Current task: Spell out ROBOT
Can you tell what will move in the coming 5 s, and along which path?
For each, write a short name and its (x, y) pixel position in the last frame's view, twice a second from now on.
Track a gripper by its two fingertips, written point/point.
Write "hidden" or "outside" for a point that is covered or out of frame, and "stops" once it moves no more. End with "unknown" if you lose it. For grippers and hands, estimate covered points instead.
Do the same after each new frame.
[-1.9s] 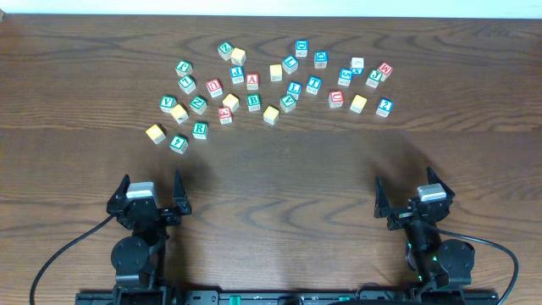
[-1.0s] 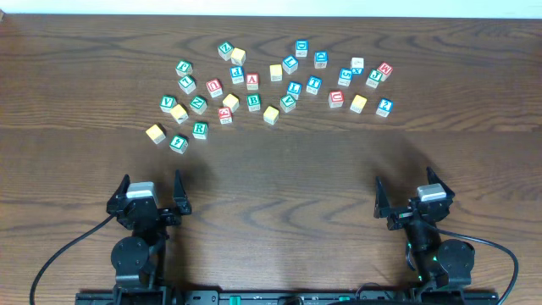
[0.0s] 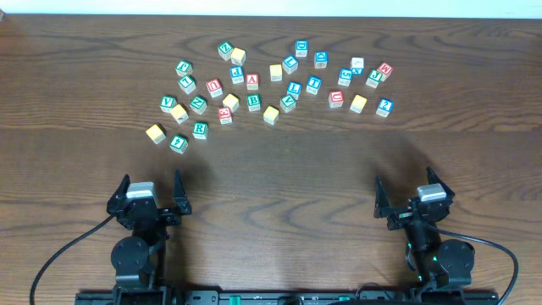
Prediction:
robot's left gripper: (131, 176)/(176, 172) (131, 176)/(176, 172) (131, 176)/(176, 172) (131, 176)/(176, 172) (131, 176)/(176, 172) (143, 170)/(187, 169) (150, 130)/(194, 131) (144, 97)/(190, 96) stops
robot's right gripper: (378, 178)/(424, 169) (378, 178)/(424, 169) (378, 178)/(424, 169) (378, 178)/(424, 169) (378, 178)/(424, 169) (378, 178)/(424, 169) (378, 178)/(424, 169) (379, 177)/(426, 168) (381, 175)/(429, 165) (381, 156)/(432, 141) (367, 103)/(411, 82)

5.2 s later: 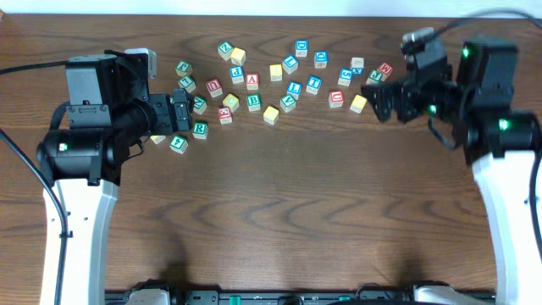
robot's left gripper: (146, 101)/(191, 99) (146, 101)/(191, 99) (145, 100)/(191, 98) (145, 100)/(191, 98) (146, 101)/(192, 98) (153, 107)/(196, 99) (184, 87)/(227, 81) (210, 79)/(252, 74) (192, 108)/(224, 101) (186, 124)/(215, 119) (182, 122)/(209, 119)
robot's right gripper: (363, 87)/(403, 68) (358, 81)/(395, 64) (355, 79)/(392, 66) (360, 74)/(400, 80) (361, 70)/(396, 79) (361, 72)/(392, 82) (352, 75)/(385, 85) (355, 88)/(391, 98) (355, 85)/(392, 95) stops

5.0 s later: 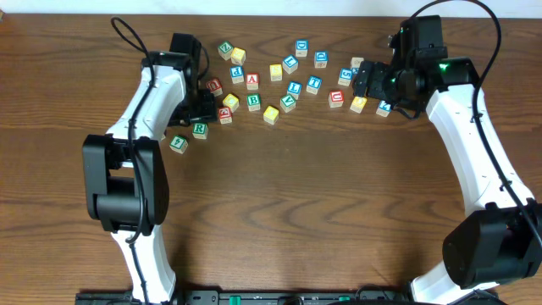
green R block: (200, 130) (200, 130) (200, 130) (202, 130) (203, 130) hidden (247, 141) hidden hidden hidden hidden
robot's left gripper: (182, 122)/(209, 119) (188, 128)/(214, 127) (195, 130)/(209, 129) (196, 132)/(209, 131) (198, 131)/(208, 130) (202, 125)/(213, 125) (245, 140)/(255, 141) (263, 138)/(274, 139) (270, 148)/(280, 149) (267, 148)/(283, 150) (261, 146)/(278, 147)

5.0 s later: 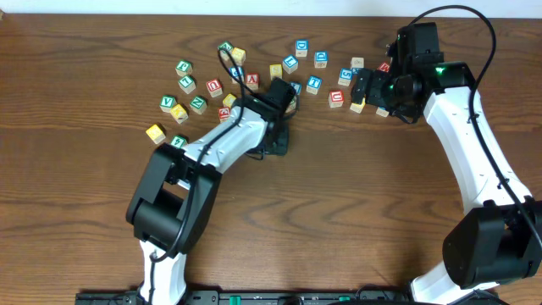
robot's left gripper: (261, 146)/(278, 147) (263, 145)/(280, 146) (262, 142)/(278, 143) (262, 141)/(278, 142) (263, 144)/(276, 145) (258, 140)/(271, 141) (254, 140)/(269, 141) (226, 118)/(245, 116) (199, 117)/(219, 113) (174, 105)/(195, 101) (146, 103)/(168, 97)
robot's right gripper: (353, 91)/(392, 102) (353, 91)/(392, 102) (353, 91)/(392, 102) (353, 91)/(392, 102) (353, 91)/(392, 102) (353, 91)/(392, 102) (353, 90)/(392, 100) (354, 92)/(393, 99) (351, 88)/(388, 92) (341, 56)/(378, 58) (316, 56)/(349, 59)

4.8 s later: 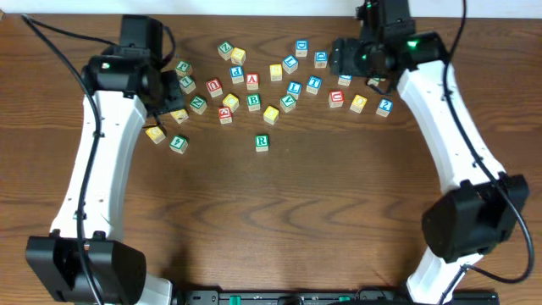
yellow O block: (271, 115) (271, 115) (271, 115) (271, 115) (271, 115) (271, 115) hidden hidden hidden hidden (279, 140)
robot's left gripper: (151, 104)/(172, 99) (146, 101)/(167, 95) (136, 101)/(158, 95) stops
robot's right gripper: (331, 58)/(366, 61) (290, 73)/(319, 77) (266, 88)/(292, 94) (256, 103)/(281, 109) (261, 108)/(282, 113) (263, 110)/(281, 114) (268, 113)/(279, 114) (279, 132)/(289, 131) (280, 143)/(290, 142) (270, 146)/(284, 144) (269, 138)/(286, 135)

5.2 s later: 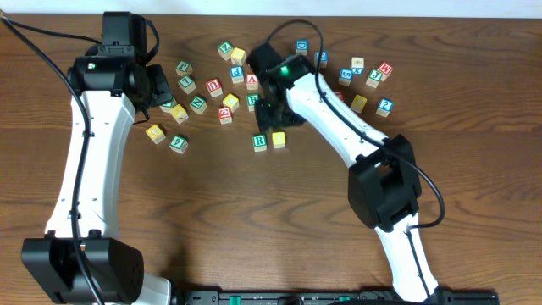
green B block: (253, 103) (253, 103) (253, 103) (253, 103) (254, 103) (255, 104) (273, 115) (292, 126) (301, 136) (296, 144) (294, 138)
robot's left gripper: (136, 98)/(158, 92) (131, 98)/(152, 91) (121, 100)/(142, 92) stops
robot's right gripper: (262, 123)/(284, 119) (238, 78)/(259, 75) (242, 91)/(259, 88) (244, 97)/(256, 95) (249, 98)/(255, 97) (249, 98)/(256, 96) (270, 84)/(277, 83) (299, 108)/(306, 107) (294, 130)/(301, 130) (291, 137)/(298, 137) (288, 131)/(297, 131)

